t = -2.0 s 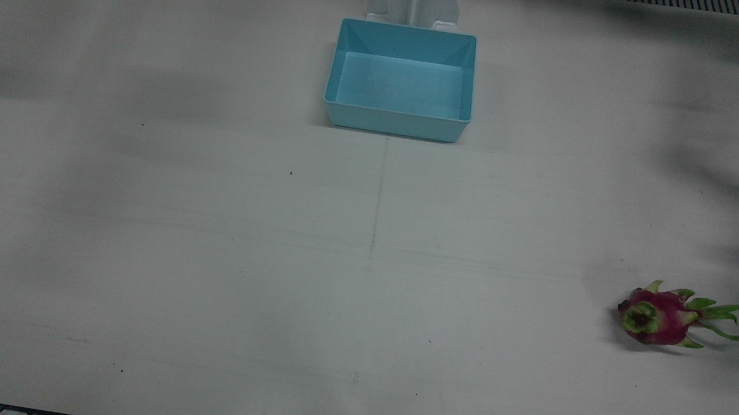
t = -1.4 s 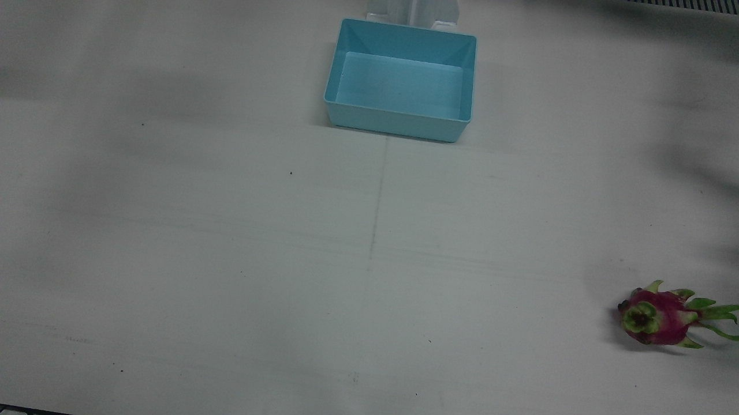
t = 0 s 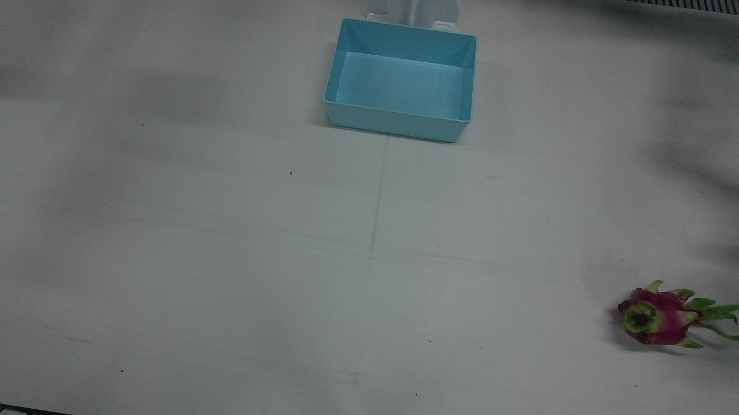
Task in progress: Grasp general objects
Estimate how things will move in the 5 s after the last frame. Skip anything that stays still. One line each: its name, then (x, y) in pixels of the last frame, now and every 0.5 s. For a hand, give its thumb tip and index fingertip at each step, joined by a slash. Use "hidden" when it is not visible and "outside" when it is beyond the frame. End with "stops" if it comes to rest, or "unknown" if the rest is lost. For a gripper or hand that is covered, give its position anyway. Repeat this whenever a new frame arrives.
five-fingered robot hand: outside outside outside (685, 258)/(681, 307) (644, 249)/(642, 325) (602, 241)/(603, 344) (619, 259)/(591, 352) (613, 258)/(597, 354) (604, 256)/(604, 356) (619, 262)/(608, 351) (633, 268)/(611, 345)

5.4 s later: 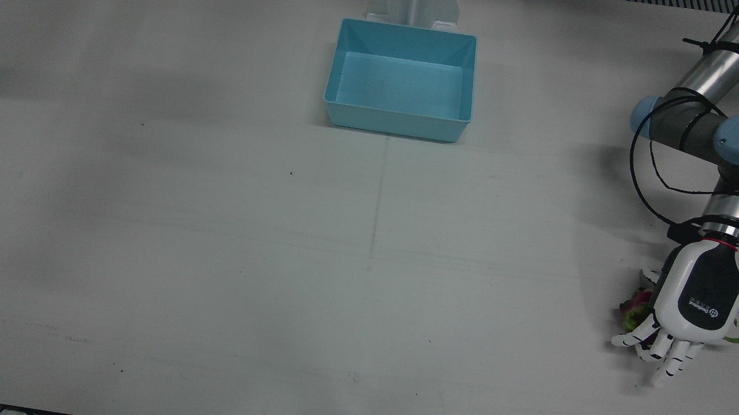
pink dragon fruit: (667, 317) (669, 315) (661, 299) (642, 271) (585, 204) (516, 130) (446, 56) (404, 21) (396, 35) (388, 49) (380, 60)
five-fingered robot hand: (644, 273)/(614, 341) (655, 285)/(621, 321) (648, 272)/(612, 300) (630, 245)/(593, 269) (581, 181)/(538, 192) (513, 112)/(473, 117) (445, 42)/(408, 42) (409, 7)/(375, 0) (416, 14)/(381, 1) (422, 20)/(388, 2) (470, 69)/(433, 49)

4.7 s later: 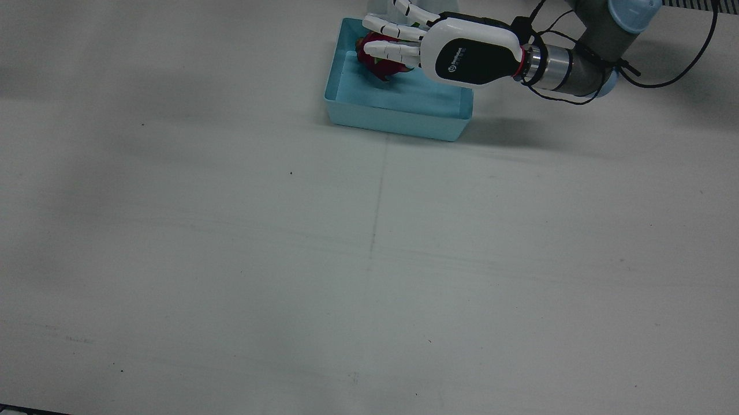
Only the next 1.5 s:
pink dragon fruit: (385, 54) (377, 63) (369, 71) (365, 76)
five-fingered robot hand: (425, 23)/(390, 2) (497, 96)/(458, 76) (569, 170)/(526, 149) (611, 212)/(565, 191)

